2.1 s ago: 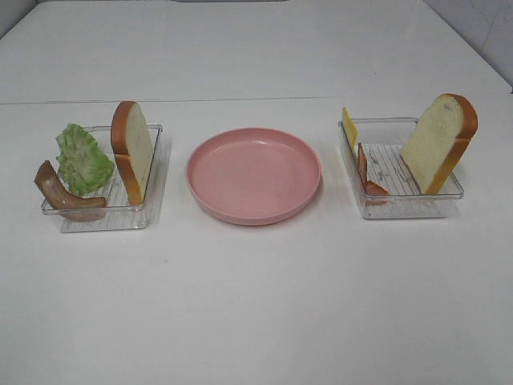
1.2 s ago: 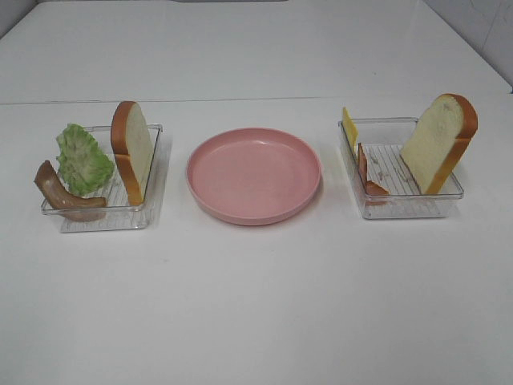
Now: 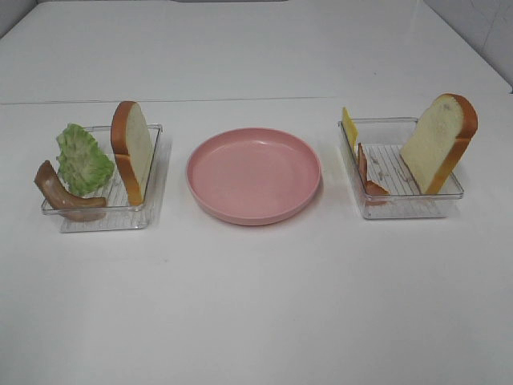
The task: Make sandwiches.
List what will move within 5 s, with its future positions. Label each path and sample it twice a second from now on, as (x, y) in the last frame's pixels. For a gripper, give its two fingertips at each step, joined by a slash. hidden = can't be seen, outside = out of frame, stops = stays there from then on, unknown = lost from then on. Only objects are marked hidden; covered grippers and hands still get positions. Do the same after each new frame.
white bread slice: (132, 152) (132, 152) (132, 152) (132, 152) (132, 152) (132, 152) (132, 153) (135, 146) (148, 106) (192, 106) (237, 125)
left gripper: outside outside outside (44, 70)/(106, 60) (83, 89)/(143, 84) (109, 107)/(167, 107) (110, 124)/(162, 126) (122, 116)/(146, 121) (131, 71)/(155, 75) (172, 77)/(194, 75) (216, 104)/(233, 96)

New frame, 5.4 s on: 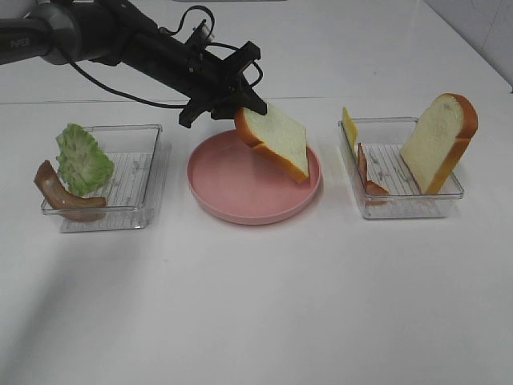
white bread slice: (273, 140) (273, 155) (263, 164) (251, 169) (248, 176) stops
green lettuce leaf: (83, 160) (83, 160) (83, 160) (83, 160) (83, 160) (83, 160) (83, 160) (83, 160) (83, 160) (83, 151) (139, 89)
left gripper: (251, 126)/(265, 113) (250, 139)/(267, 127) (239, 142)/(261, 130) (204, 124)/(254, 109) (128, 72)/(188, 70) (82, 58)/(143, 57) (59, 100)/(117, 101) (36, 142)/(91, 146) (50, 150)/(74, 152) (60, 137)/(66, 137) (116, 80)/(122, 78)

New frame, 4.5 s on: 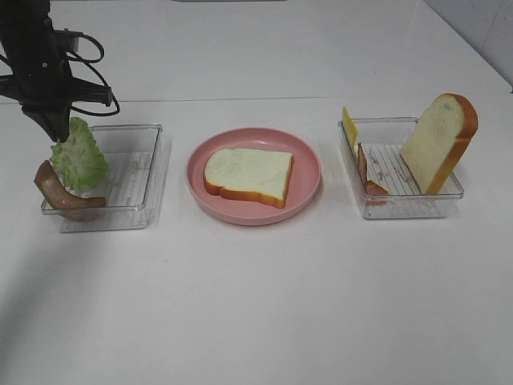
green lettuce leaf: (79, 156) (132, 88) (239, 91) (268, 134) (265, 158) (253, 165) stops
left gripper: (57, 141)/(63, 142) (108, 80)/(115, 78) (220, 86)/(226, 82) (250, 127)/(257, 124) (234, 147)/(259, 144) (189, 140)/(234, 139) (132, 112)/(185, 116) (65, 71)/(116, 69) (0, 84)/(23, 83) (0, 154)/(18, 156) (0, 183)/(49, 185)

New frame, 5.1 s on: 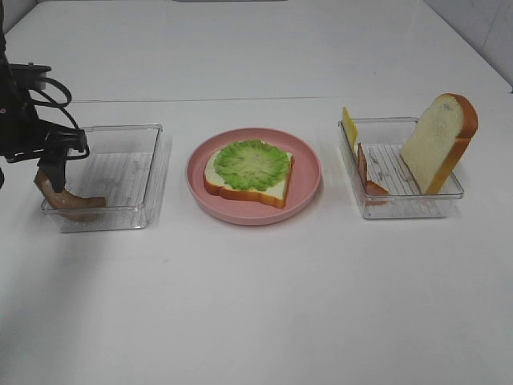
brown bacon strip: (66, 197) (66, 197) (66, 197) (66, 197) (66, 197) (66, 197) (66, 197) (69, 191) (87, 173) (153, 132) (242, 92)
left gripper: (0, 189)/(59, 192) (17, 186)/(63, 185) (25, 185)/(54, 184) (26, 185)/(56, 184) (27, 184)/(57, 184) (29, 185)/(55, 185) (38, 191)/(48, 191) (43, 184)/(51, 184) (66, 164)/(73, 163) (140, 127)/(146, 123) (232, 87)/(237, 81)

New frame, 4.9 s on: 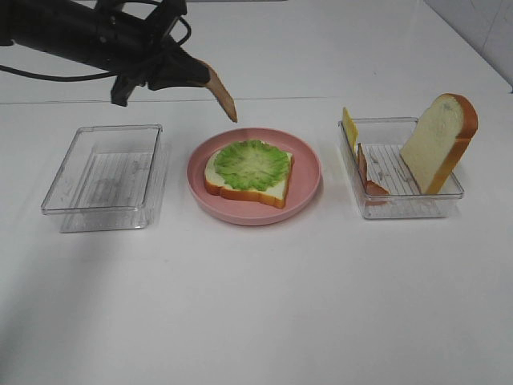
brown bacon strip: (219, 90) (262, 112) (255, 148) (252, 164) stops
left gripper: (205, 84)/(210, 79) (248, 107)/(260, 99) (225, 145)/(252, 133) (198, 147)/(235, 132) outside outside outside outside outside outside outside

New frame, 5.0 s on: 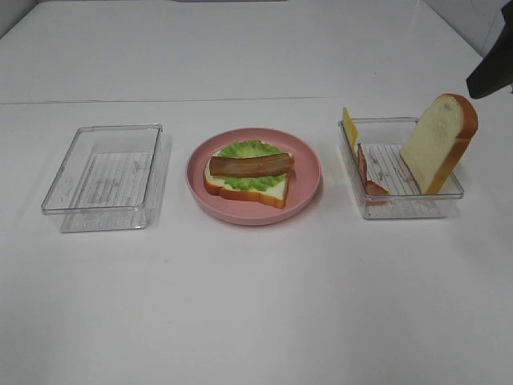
reddish bacon strip: (370, 178) (370, 178) (370, 178) (369, 178) (357, 170) (312, 138) (267, 106) (239, 93) (243, 116) (247, 140) (256, 158)
right gripper: (471, 95)/(511, 102) (380, 111)/(429, 116) (344, 143)/(388, 146) (345, 164)/(373, 167) (344, 153)/(349, 155) (303, 112)/(308, 115) (263, 70)/(268, 76) (240, 54)/(245, 60) (252, 87)/(259, 92) (265, 120)/(272, 124) (265, 138)/(291, 147)

